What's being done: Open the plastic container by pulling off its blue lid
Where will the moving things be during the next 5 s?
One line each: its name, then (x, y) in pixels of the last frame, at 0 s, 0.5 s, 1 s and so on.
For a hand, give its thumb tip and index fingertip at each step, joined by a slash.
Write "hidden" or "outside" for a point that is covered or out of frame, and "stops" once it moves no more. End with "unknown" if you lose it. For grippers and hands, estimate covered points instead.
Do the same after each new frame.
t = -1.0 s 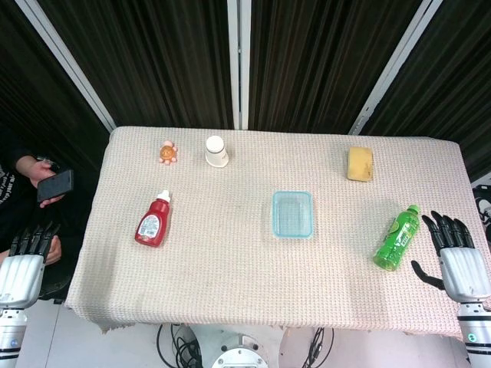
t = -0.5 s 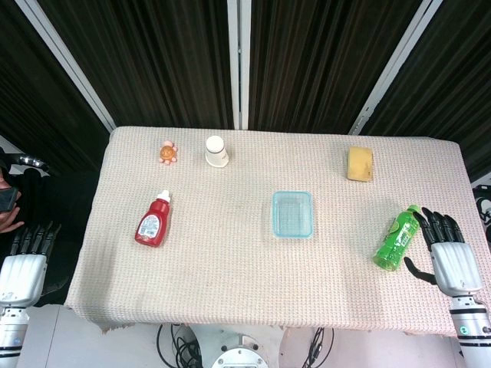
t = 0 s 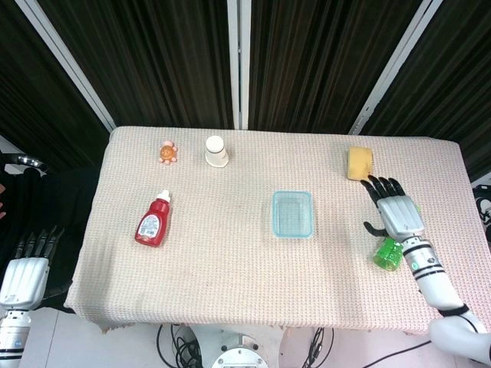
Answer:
blue plastic lid: (292, 214) (292, 214) (239, 220) (239, 220) (239, 220) (242, 224) (247, 233) stops
clear plastic container: (292, 215) (292, 215) (239, 222) (239, 222) (239, 222) (242, 226) (247, 234) stops
left robot hand: (71, 284)/(64, 228) (68, 284)/(61, 228) (63, 288)/(56, 232) (64, 289)/(58, 233) (66, 288)/(60, 232) (72, 285)/(67, 230) (109, 271)/(116, 221) (181, 258)/(213, 217) (217, 253)/(250, 215) (224, 250)/(253, 210) (225, 251)/(253, 211)
right robot hand: (364, 222)/(361, 180) (322, 216)/(311, 176) (253, 236)/(230, 199) (247, 243)/(225, 205) (247, 201)/(225, 177) (260, 214)/(238, 192) (285, 224)/(266, 201) (313, 224)/(304, 182) (338, 235)/(331, 192) (340, 238)/(334, 194) (342, 241)/(336, 196)

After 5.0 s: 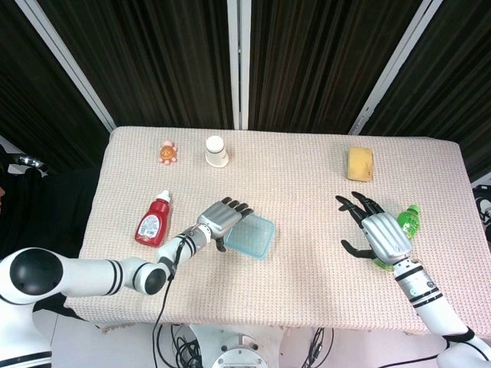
blue plastic lid: (247, 233) (247, 233) (248, 232) (248, 232) (248, 232) (247, 232) (245, 233) (245, 234) (246, 233) (258, 232) (298, 206)
left robot hand: (225, 251)/(253, 211) (227, 250)/(253, 211) (229, 250)/(252, 209) (230, 250)/(253, 209) (231, 251)/(253, 210) (230, 251)/(251, 211) (228, 252)/(250, 212) (226, 253)/(250, 214) (225, 255)/(250, 215) (213, 248)/(237, 206) (180, 232)/(196, 184)
right robot hand: (342, 241)/(336, 196) (321, 254)/(311, 217) (286, 264)/(272, 243) (267, 260)/(253, 239) (261, 259)/(249, 240) (259, 259)/(248, 239) (259, 259)/(248, 239) (260, 255)/(250, 237) (261, 253)/(252, 238) (262, 250)/(257, 241) (302, 227)/(294, 212)

